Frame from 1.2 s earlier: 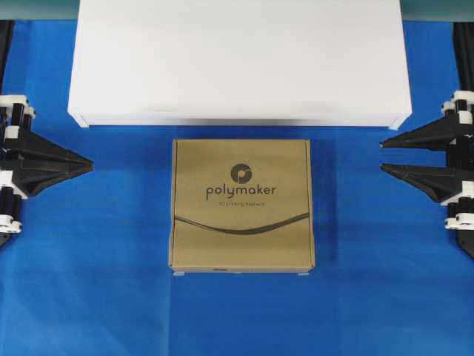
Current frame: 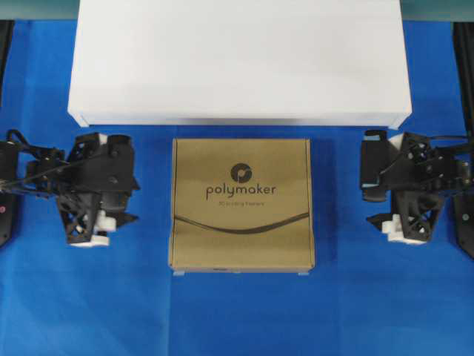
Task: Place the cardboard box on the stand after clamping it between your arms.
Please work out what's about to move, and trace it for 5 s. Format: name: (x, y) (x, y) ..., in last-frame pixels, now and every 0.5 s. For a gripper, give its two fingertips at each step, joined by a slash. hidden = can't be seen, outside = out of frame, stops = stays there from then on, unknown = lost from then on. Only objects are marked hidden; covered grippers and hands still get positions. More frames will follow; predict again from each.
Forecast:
brown cardboard box: (241, 205) (242, 203) (242, 201) (243, 196) (248, 167) (247, 139) (246, 118) (247, 97) (244, 67) (239, 44) (237, 36)
left gripper: (139, 187)/(139, 218) (153, 181)/(151, 218) (167, 175)/(164, 217) (177, 167)/(173, 214) (173, 138)/(168, 185) (172, 108)/(167, 154) (174, 83)/(169, 129) (176, 61)/(172, 105) (173, 43)/(175, 83) (176, 8)/(169, 38) (177, 0)/(169, 27)
right gripper: (366, 187)/(367, 220) (346, 180)/(347, 217) (326, 173)/(328, 214) (312, 164)/(315, 209) (326, 134)/(330, 180) (326, 105)/(329, 151) (325, 82)/(327, 126) (324, 60)/(326, 102) (314, 24)/(320, 65) (317, 22)/(313, 61) (315, 18)/(311, 56)

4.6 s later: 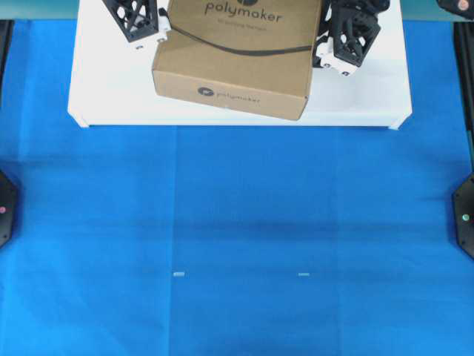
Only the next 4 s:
brown cardboard box: (238, 39) (236, 36) (244, 42) (246, 44) stops
left gripper: (178, 0)/(167, 27) (176, 0)/(169, 27) (181, 7)/(178, 40) (180, 11)/(178, 47) (178, 14)/(177, 52) (146, 10)/(158, 47) (144, 65)/(155, 108) (128, 95)/(133, 142) (106, 116)/(106, 166)
right gripper: (318, 24)/(312, 63) (314, 16)/(310, 54) (314, 18)/(315, 55) (316, 20)/(316, 54) (317, 23)/(317, 53) (343, 24)/(338, 54) (355, 50)/(346, 87) (361, 78)/(354, 120) (366, 105)/(363, 153)

